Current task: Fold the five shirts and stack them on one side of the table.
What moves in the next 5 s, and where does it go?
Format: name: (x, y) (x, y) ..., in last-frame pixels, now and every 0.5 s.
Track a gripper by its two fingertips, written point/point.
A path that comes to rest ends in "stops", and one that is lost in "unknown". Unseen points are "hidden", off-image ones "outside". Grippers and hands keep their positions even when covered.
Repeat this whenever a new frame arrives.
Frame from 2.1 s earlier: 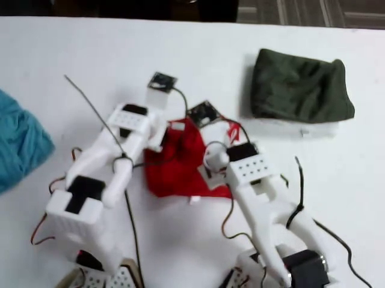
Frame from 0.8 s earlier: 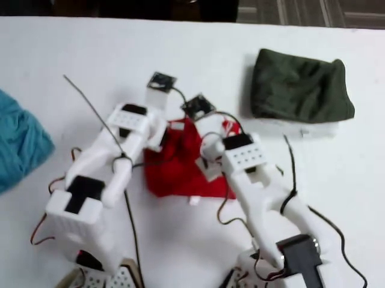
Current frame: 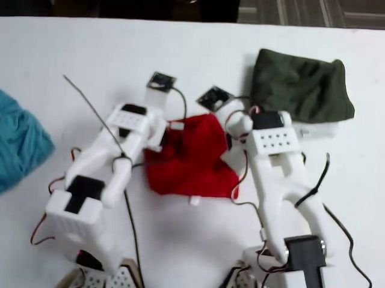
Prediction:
right gripper: (229, 152)/(236, 146) (221, 159)/(228, 153) (213, 164)/(222, 157) (215, 161)/(224, 154) (225, 160)/(232, 154) (228, 160)/(236, 154) (228, 160)/(236, 153) (221, 158)/(229, 151) (221, 156)/(229, 149) (229, 167)/(237, 161) (238, 179)/(245, 172)

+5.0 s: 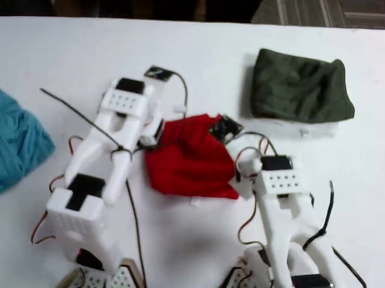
red shirt: (193, 157) (193, 157) (193, 157) (193, 157) (193, 157) (193, 156) (193, 155) (194, 142) (192, 148) stops
left gripper: (153, 136)/(149, 134) (155, 132)/(150, 130) (157, 128)/(152, 127) (150, 125)/(144, 123) (134, 123)/(129, 121) (129, 123)/(124, 122) (125, 122)/(120, 121) (125, 122)/(119, 121) (126, 116)/(120, 116) (160, 121)/(155, 120) (153, 131)/(147, 129)
right gripper: (238, 179)/(245, 172) (228, 153)/(237, 148) (218, 128)/(229, 123) (223, 115)/(235, 111) (232, 117)/(246, 113) (218, 114)/(232, 111) (215, 119)/(223, 116) (215, 100)/(221, 98) (213, 108)/(219, 106) (221, 130)/(231, 126) (225, 158)/(238, 152)

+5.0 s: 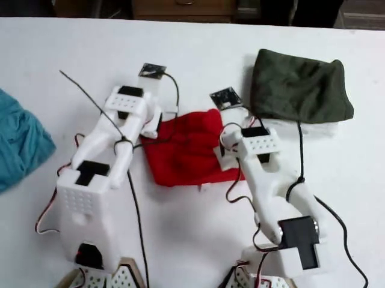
red shirt: (194, 148) (193, 149) (192, 151) (193, 151) (192, 151) (210, 121) (256, 91) (288, 82) (306, 78) (309, 86) (309, 86)
left gripper: (153, 131)/(147, 129) (126, 126)/(121, 125) (99, 122)/(94, 122) (90, 127)/(85, 127) (84, 127)/(79, 127) (71, 132)/(65, 134) (66, 136)/(61, 137) (65, 137)/(60, 139) (65, 139)/(60, 140) (65, 139)/(60, 140) (51, 136)/(46, 138)
right gripper: (225, 158)/(238, 152) (208, 145)/(222, 139) (191, 133)/(207, 126) (194, 145)/(211, 136) (194, 144)/(204, 139) (212, 117)/(217, 115) (259, 90)/(264, 88) (294, 84)/(299, 82) (312, 82)/(317, 81) (321, 89)/(327, 88) (320, 86)/(333, 86)

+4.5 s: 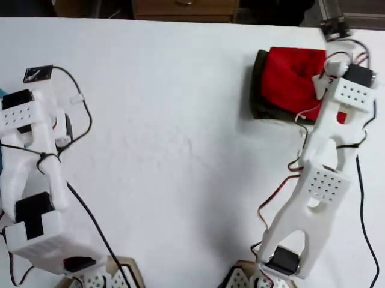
blue shirt with white print: hidden hidden hidden hidden hidden hidden hidden (23, 165) (80, 147) (124, 149) (135, 153)
left gripper: (65, 139)/(60, 140) (51, 136)/(46, 138) (38, 134)/(32, 137) outside outside outside outside outside (118, 138)/(112, 135) (153, 153)/(143, 147) (125, 157)/(106, 149)
right gripper: (321, 89)/(327, 88) (320, 86)/(333, 86) (318, 83)/(338, 84) (305, 71)/(328, 72) (287, 95)/(311, 91) (272, 146)/(295, 139) (269, 191)/(285, 185) (269, 210)/(281, 207) stops

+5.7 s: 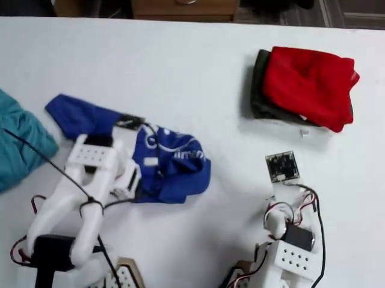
blue shirt with white print: (135, 153) (134, 152) (133, 152) (132, 152) (132, 153) (132, 154) (131, 154) (129, 154) stops
left gripper: (126, 189)/(111, 183) (121, 171)/(109, 167) (115, 153)/(107, 150) (112, 144)/(107, 142) (114, 148)/(109, 147) (115, 153)/(110, 152) (113, 141)/(108, 140) (101, 148)/(96, 147) (75, 155)/(69, 155) (85, 166)/(72, 164) (90, 167)/(76, 165)
right gripper: (269, 211)/(280, 208) (268, 209)/(279, 207) (267, 208)/(277, 206) (266, 204)/(277, 201) (266, 194)/(276, 192) (266, 184)/(276, 182) (266, 184)/(276, 182) (262, 183)/(272, 181) (262, 183)/(272, 181) (261, 185)/(271, 182) (262, 181)/(273, 179)

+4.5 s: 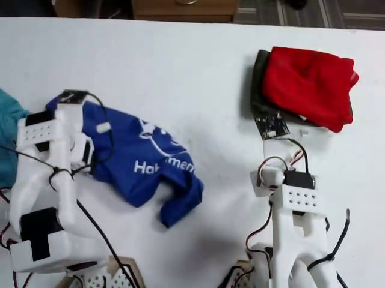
blue shirt with white print: (126, 154) (127, 154) (128, 155) (128, 155) (128, 156) (128, 156) (128, 156) (127, 154) (125, 153) (114, 162) (101, 172)
left gripper: (85, 166)/(72, 164) (90, 167)/(76, 165) (94, 168)/(80, 165) (99, 170)/(84, 166) (102, 175)/(88, 171) (105, 177)/(95, 175) (107, 175)/(101, 173) (103, 171)/(97, 169) (99, 168)/(93, 166) outside outside
right gripper: (261, 185)/(271, 182) (262, 181)/(273, 179) (263, 178)/(274, 176) (265, 175)/(275, 172) (253, 152)/(265, 148) (249, 138)/(262, 134) (253, 138)/(265, 134) (253, 137)/(265, 133) (253, 137)/(265, 133) (213, 141)/(226, 134) (164, 146)/(176, 136)

